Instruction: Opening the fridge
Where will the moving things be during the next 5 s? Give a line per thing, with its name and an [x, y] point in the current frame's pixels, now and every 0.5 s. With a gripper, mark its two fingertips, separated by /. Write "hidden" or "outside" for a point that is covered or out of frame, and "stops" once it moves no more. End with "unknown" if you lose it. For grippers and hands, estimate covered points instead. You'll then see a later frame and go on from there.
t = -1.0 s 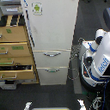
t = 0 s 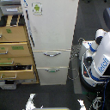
robot's right gripper: [37, 95]/[42, 104] [39, 82]/[44, 90] [39, 69]/[46, 75] [38, 65]/[45, 69] [37, 57]/[44, 60] [30, 45]/[38, 46] [24, 36]/[32, 37] [25, 33]/[33, 33] [26, 31]/[33, 30] [27, 30]/[31, 30] [28, 29]/[30, 29]

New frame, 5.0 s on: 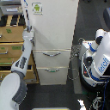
white fridge door: [51, 22] [50, 23] [49, 30] [54, 34] [59, 39] [67, 42] [76, 44] [83, 42] [90, 41] [93, 34] [93, 36]
robot's right gripper: [28, 29]/[30, 29] [28, 31]/[30, 31] [31, 48]/[33, 48] [41, 74]/[41, 75] [34, 69]/[37, 71] [24, 70]/[29, 73] [31, 65]/[36, 70] [53, 51]/[59, 55] [78, 54]/[84, 62] [91, 67]/[96, 80] [58, 70]/[63, 80]

